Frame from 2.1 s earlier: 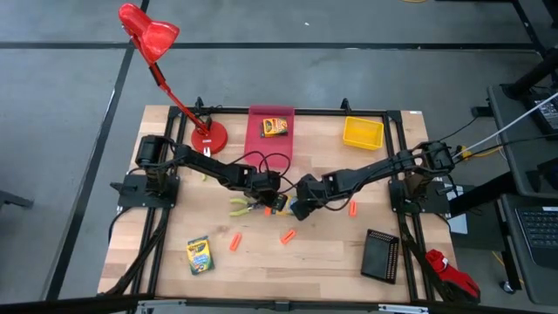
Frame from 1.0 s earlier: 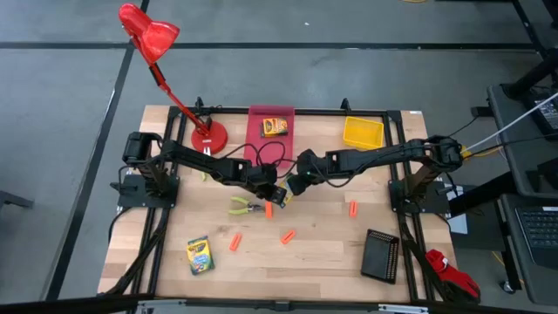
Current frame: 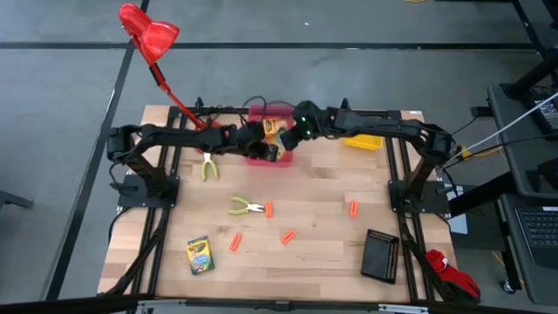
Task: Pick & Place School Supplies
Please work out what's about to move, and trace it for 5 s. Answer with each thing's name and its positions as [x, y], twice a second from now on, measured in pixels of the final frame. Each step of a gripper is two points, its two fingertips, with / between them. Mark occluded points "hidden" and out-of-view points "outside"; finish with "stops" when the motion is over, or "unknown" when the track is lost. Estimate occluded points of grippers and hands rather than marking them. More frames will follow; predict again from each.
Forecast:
yellow and blue crayon box: [200, 256] [200, 256] [200, 256] [200, 256] [200, 256] hidden hidden [271, 216] stops
orange eraser: [235, 242] [235, 242] [235, 242] [235, 242] [235, 242] [235, 242] [240, 237] [264, 212] [274, 202] stops
orange eraser: [269, 209] [269, 209] [269, 209] [269, 209] [269, 209] [269, 209] [270, 208] [275, 201] stops
robot's left gripper: [272, 150]/[272, 150] [258, 130]/[258, 130] [252, 137]/[252, 137] [216, 174]/[216, 174] [196, 220]/[199, 223] [195, 255]/[199, 258] [215, 267]/[218, 269] [270, 223]/[273, 224] [264, 202]/[266, 204] [251, 210]/[254, 213] [259, 205]/[262, 207]
robot's right gripper: [286, 138]/[286, 137] [284, 137]/[284, 137] [289, 137]/[290, 137] [286, 178]/[286, 177] [285, 180]/[285, 179] [293, 179]/[293, 178] [302, 180]/[302, 179] [323, 173]/[323, 172] [317, 191]/[317, 191] [300, 205]/[303, 203] [294, 211]/[297, 209]

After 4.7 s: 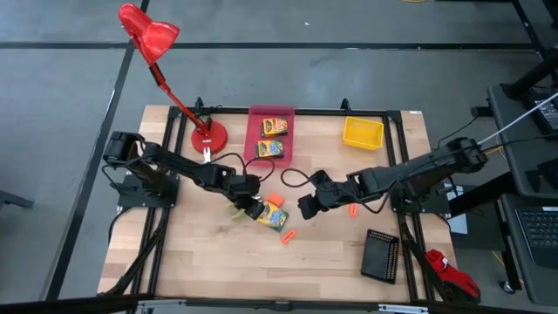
yellow and blue crayon box: [271, 216] [271, 216] [271, 216] [271, 216] [271, 217] [271, 218] [271, 218] [273, 209] [273, 180] [270, 139] [270, 137]
robot's left gripper: [256, 210]/[259, 213] [259, 206]/[262, 208] [261, 210]/[264, 212] [261, 210]/[264, 212] [262, 210]/[265, 212] [264, 210]/[265, 211] [264, 211]/[264, 211] [266, 206]/[266, 206] [265, 172]/[265, 172] [259, 137]/[259, 137] [260, 132]/[264, 132]
robot's right gripper: [299, 206]/[302, 204] [289, 216]/[293, 215] [288, 231]/[293, 230] [285, 226]/[290, 225] [284, 220]/[289, 219] [281, 225]/[286, 224] [280, 223]/[284, 222] [285, 222]/[290, 221] [295, 213]/[300, 212] [304, 211]/[309, 209] [307, 205]/[312, 203]

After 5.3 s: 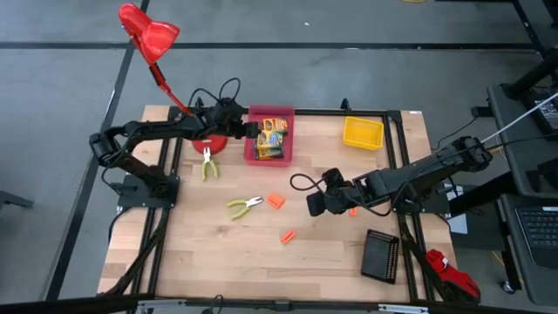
green-handled pliers: [208, 165] [208, 165] [208, 165] [208, 165] [208, 165] hidden hidden [242, 140] [262, 142] [282, 150] [282, 151]
robot's left gripper: [256, 132]/[261, 132] [223, 155]/[229, 156] [208, 170]/[215, 170] [208, 187]/[214, 184] [210, 176]/[216, 174] [215, 174]/[221, 172] [218, 173]/[220, 172] [249, 152]/[249, 152] [266, 157]/[265, 158] [283, 169]/[282, 169] [283, 170]/[282, 171]
robot's right gripper: [310, 199]/[315, 197] [311, 197]/[315, 195] [318, 184]/[321, 182] [330, 174]/[333, 171] [329, 174]/[332, 171] [329, 174]/[332, 171] [329, 173]/[332, 171] [329, 173]/[331, 170] [313, 169]/[315, 167] [291, 167]/[293, 165] [290, 165]/[291, 163]

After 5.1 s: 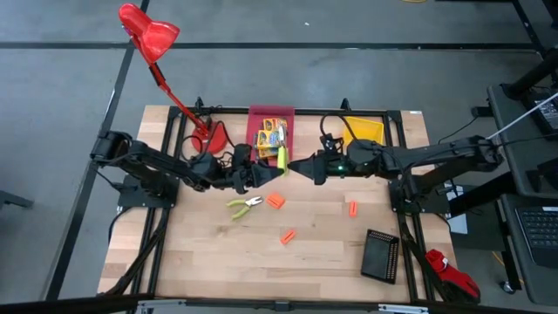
green-handled pliers: [282, 152] [284, 151] [287, 147] [321, 208] [357, 261] [370, 259] [391, 251] [393, 257] [389, 260] hidden [389, 260]
robot's left gripper: [284, 171]/[284, 171] [285, 172]/[284, 172] [286, 197]/[279, 201] [272, 198]/[274, 203] [247, 171]/[252, 176] [246, 172]/[250, 177] [245, 170]/[249, 175] [244, 167]/[248, 172] [244, 168]/[248, 173] [244, 169]/[248, 175] [233, 165]/[239, 169]
robot's right gripper: [287, 165]/[289, 164] [281, 165]/[282, 164] [283, 156]/[284, 155] [328, 217]/[329, 215] [366, 270]/[368, 270] [384, 269]/[386, 268] [408, 261]/[410, 259] [409, 263]/[412, 262] [404, 262]/[407, 261] [393, 263]/[405, 257] [350, 239]/[359, 235]

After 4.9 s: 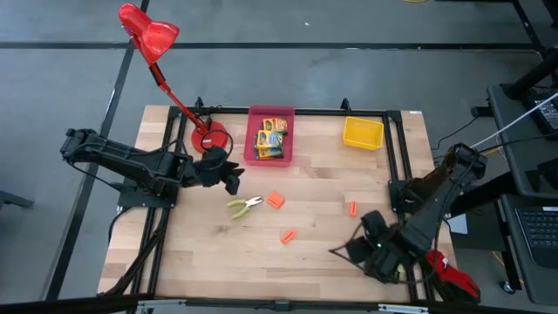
green-handled pliers: [244, 206] [244, 206] [244, 206] [262, 194] [277, 182] [286, 170] [294, 157] [294, 159] [292, 160] [294, 156] [315, 189]
robot's left gripper: [240, 166]/[245, 170] [220, 190]/[226, 195] [228, 198]/[233, 203] [233, 200]/[236, 203] [272, 186]/[273, 187] [287, 166]/[287, 166] [294, 169]/[294, 169] [294, 171]/[294, 171] [294, 171]/[294, 171] [294, 171]/[294, 173] [281, 197]/[281, 200]
robot's right gripper: [360, 244]/[369, 241] [327, 208]/[335, 202] [326, 206]/[333, 200] [326, 207]/[334, 201] [319, 191]/[326, 186] [309, 183]/[312, 179] [299, 180]/[302, 177] [292, 172]/[296, 169] [286, 167]/[288, 165] [286, 167]/[287, 166] [301, 183]/[302, 182]

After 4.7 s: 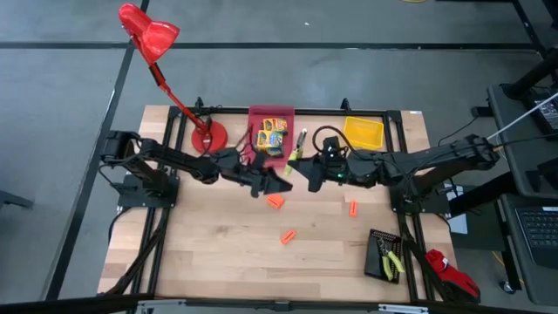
green-handled pliers: [296, 154] [329, 213] [376, 260] hidden hidden hidden [373, 257] stops
robot's left gripper: [292, 187]/[291, 189] [269, 193]/[270, 197] [260, 176]/[262, 180] [260, 175]/[262, 179] [260, 176]/[262, 180] [260, 175]/[262, 179] [241, 163]/[245, 166] [236, 157]/[240, 160] [237, 154]/[240, 158] [235, 153]/[238, 157] [234, 158]/[236, 162]
robot's right gripper: [288, 163]/[289, 162] [325, 225]/[326, 223] [379, 278]/[381, 277] [387, 272]/[389, 271] [383, 263]/[389, 261] [373, 257]/[379, 255] [350, 246]/[355, 245] [329, 200]/[332, 197] [341, 154]/[345, 150] [346, 135]/[350, 132] [341, 147]/[345, 144]

